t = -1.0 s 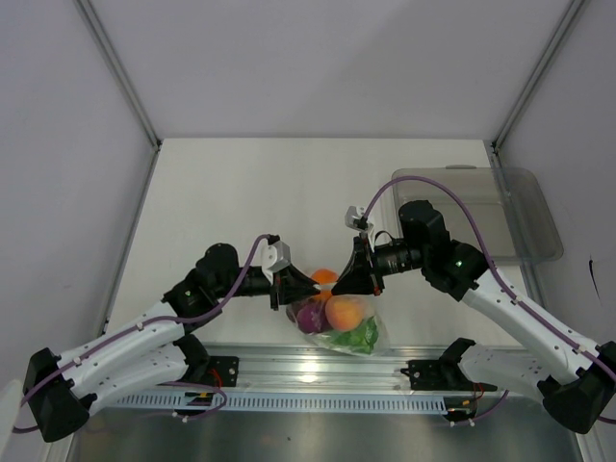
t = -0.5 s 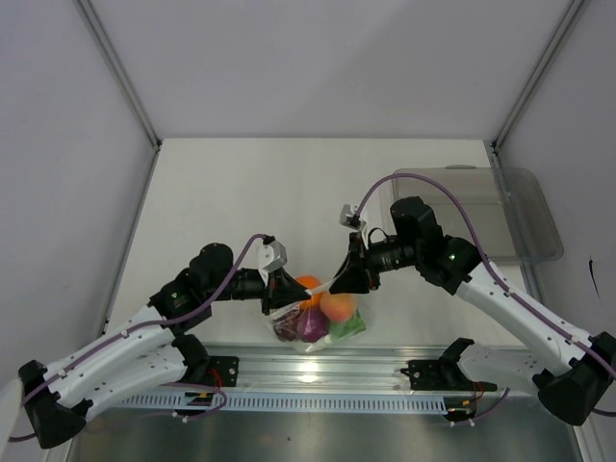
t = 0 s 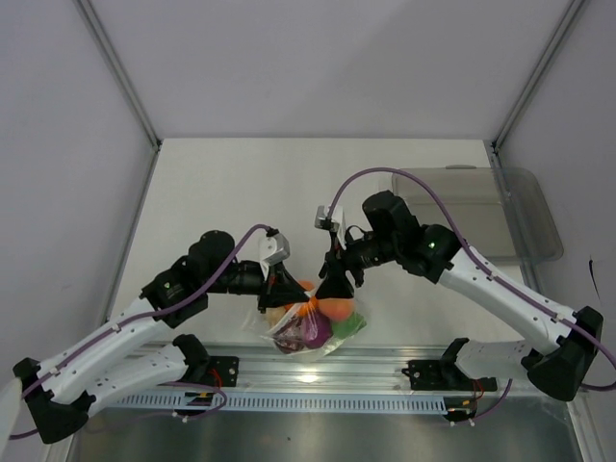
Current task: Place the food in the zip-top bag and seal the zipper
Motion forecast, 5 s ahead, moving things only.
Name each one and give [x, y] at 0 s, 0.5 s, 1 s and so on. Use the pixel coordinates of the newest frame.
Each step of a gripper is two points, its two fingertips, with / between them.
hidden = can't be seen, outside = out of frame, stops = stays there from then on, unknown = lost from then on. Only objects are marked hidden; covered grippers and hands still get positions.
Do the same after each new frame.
clear zip-top bag of food: [308, 320] [308, 320] [309, 322] [296, 319] [295, 315] [306, 315] [317, 310] [313, 308] [302, 286] [302, 252] [302, 226]
robot's left gripper: [309, 296]/[309, 296] [308, 299]/[308, 299] [308, 301]/[308, 301] [306, 296]/[306, 296] [297, 291]/[297, 291] [285, 299]/[285, 299] [273, 303]/[273, 303] [259, 301]/[259, 301] [236, 271]/[265, 279] [236, 268]/[262, 278] [245, 273]/[270, 282]
robot's right gripper: [316, 294]/[319, 276] [311, 302]/[312, 293] [310, 304]/[310, 304] [320, 292]/[320, 292] [335, 281]/[335, 281] [344, 277]/[344, 277] [357, 270]/[357, 270] [356, 275]/[356, 275] [337, 240]/[337, 240] [329, 198]/[358, 195] [357, 235]/[392, 231]

